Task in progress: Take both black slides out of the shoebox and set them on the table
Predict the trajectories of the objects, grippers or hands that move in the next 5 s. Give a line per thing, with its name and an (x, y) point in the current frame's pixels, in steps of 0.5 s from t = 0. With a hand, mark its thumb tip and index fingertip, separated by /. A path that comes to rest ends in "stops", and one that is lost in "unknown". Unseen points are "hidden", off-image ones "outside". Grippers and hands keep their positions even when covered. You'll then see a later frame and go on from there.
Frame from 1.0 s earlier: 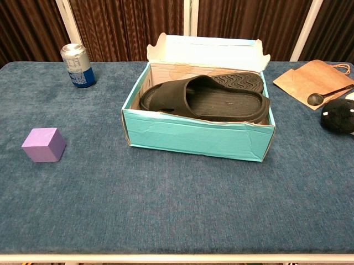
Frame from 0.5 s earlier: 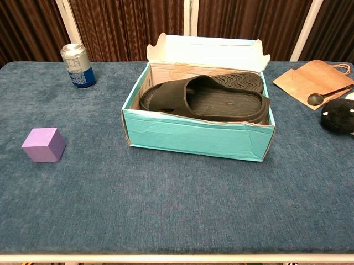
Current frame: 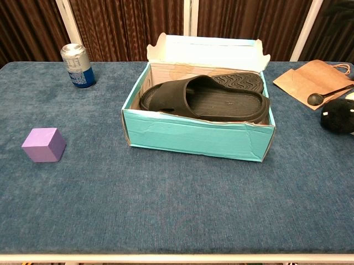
black slide sandal: (204, 101) (204, 101) (204, 101) (193, 71) (171, 80) (128, 146) (130, 167) (141, 173) stops
black slide sandal: (205, 95) (205, 95) (205, 95) (202, 97) (201, 98) (201, 98) (201, 98) (201, 98) (201, 98) (200, 99) (199, 102)
five-fingered robot hand: (347, 75)/(323, 14) (246, 74)/(223, 34) (200, 85)/(184, 70) (193, 58)/(169, 51) (173, 63)/(136, 57) (124, 135)/(89, 119) (134, 152)/(75, 104) (175, 131)/(116, 81) (209, 111)/(159, 69) (223, 114)/(181, 84) (219, 117)/(186, 100)

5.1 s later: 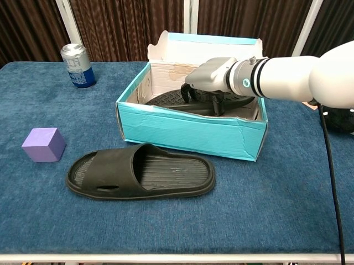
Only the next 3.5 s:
black slide sandal: (199, 103) (194, 101) (188, 95) (186, 73) (189, 36) (264, 62) (305, 102) (281, 145)
turquoise shoebox: (194, 100) (187, 101) (182, 101) stops
five-fingered robot hand: (218, 116)/(187, 102) (205, 111)/(179, 95) (197, 100)/(174, 84) (201, 72)/(176, 56) (218, 29)/(195, 4) (309, 39)/(264, 18) (336, 91)/(283, 82) (331, 97)/(284, 51)

